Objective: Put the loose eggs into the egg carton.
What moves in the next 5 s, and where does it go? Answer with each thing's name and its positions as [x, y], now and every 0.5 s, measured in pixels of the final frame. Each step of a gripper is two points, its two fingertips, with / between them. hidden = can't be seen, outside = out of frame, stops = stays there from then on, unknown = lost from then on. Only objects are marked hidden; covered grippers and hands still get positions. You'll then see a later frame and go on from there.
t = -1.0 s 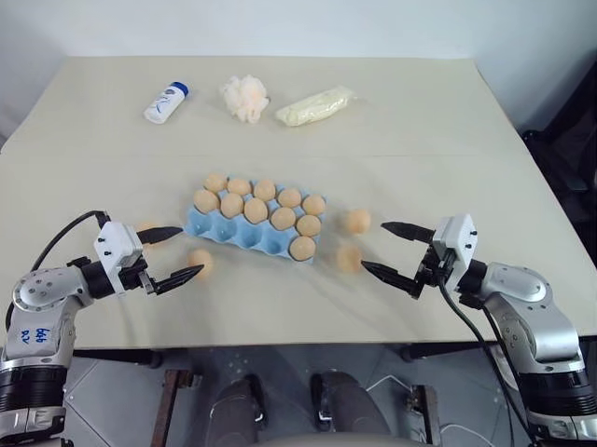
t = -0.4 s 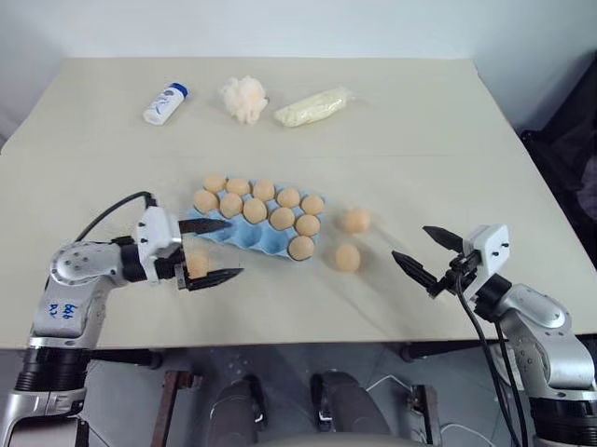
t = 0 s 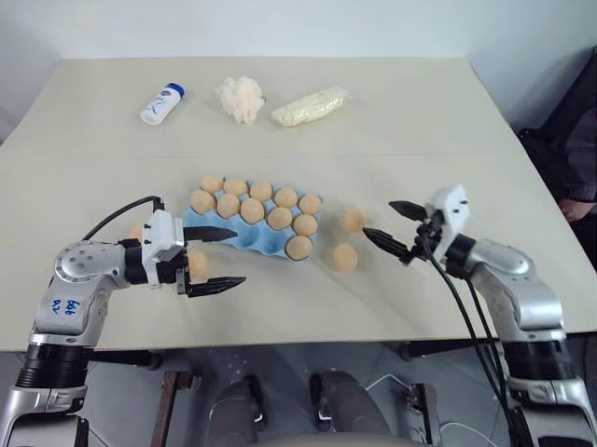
brown egg: [354, 220] [356, 221] [340, 194] [288, 228] [272, 243] [272, 243] [271, 242] [273, 242] [269, 241] stops
brown egg: [345, 258] [347, 258] [341, 258] [343, 258] [349, 260] [347, 259] [346, 258] [331, 253] [246, 230] [243, 237] [242, 237]
brown egg: [195, 264] [195, 264] [188, 265] [190, 265] [198, 265] [201, 266] [201, 265] [190, 264] [175, 265] [185, 264] [180, 264]
left gripper: [238, 234]/[246, 278] [219, 232]/[233, 275] [204, 221]/[226, 261] [200, 226]/[222, 263] [215, 225]/[234, 264] [237, 236]/[251, 276] [241, 237]/[255, 277] [222, 234]/[239, 274] [181, 231]/[204, 268] [175, 234]/[201, 268] [215, 223]/[236, 261]
right gripper: [388, 203]/[362, 229] [362, 209]/[339, 235] [343, 181]/[323, 205] [293, 197]/[275, 231] [337, 201]/[318, 238] [392, 233]/[370, 269] [366, 242]/[351, 273] [324, 241]/[314, 264] [244, 215]/[229, 247] [247, 209]/[236, 252] [359, 233]/[352, 277]

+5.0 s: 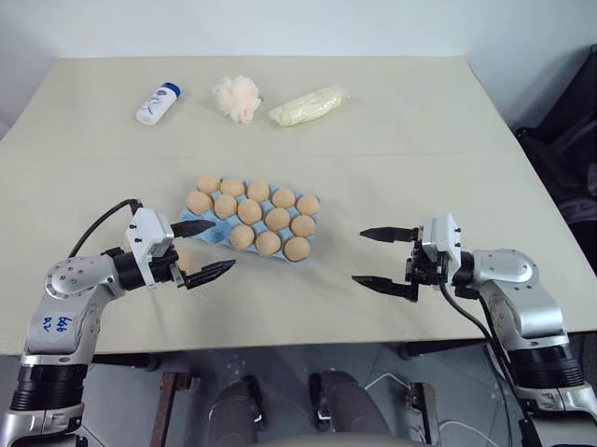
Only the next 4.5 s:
brown egg: [180, 264] [179, 268] [181, 268] [180, 263] [208, 227] [216, 226] [219, 227] stops
brown egg: hidden [138, 239] [139, 239] [143, 237] [142, 236] [145, 235] [146, 235] [145, 236] [147, 228] [155, 206]
left gripper: [215, 223]/[236, 261] [126, 250]/[158, 281] [164, 250]/[193, 277] [176, 248]/[198, 268] [204, 214]/[225, 233] [188, 209]/[214, 230] [139, 218]/[173, 236] [110, 214]/[150, 229] [139, 211]/[165, 222] [165, 189]/[182, 199]
right gripper: [359, 233]/[352, 277] [346, 223]/[337, 270] [340, 226]/[331, 276] [333, 234]/[324, 283] [329, 240]/[318, 288] [329, 240]/[317, 289] [331, 239]/[320, 287] [334, 236]/[322, 283] [339, 236]/[324, 281] [341, 236]/[325, 279]

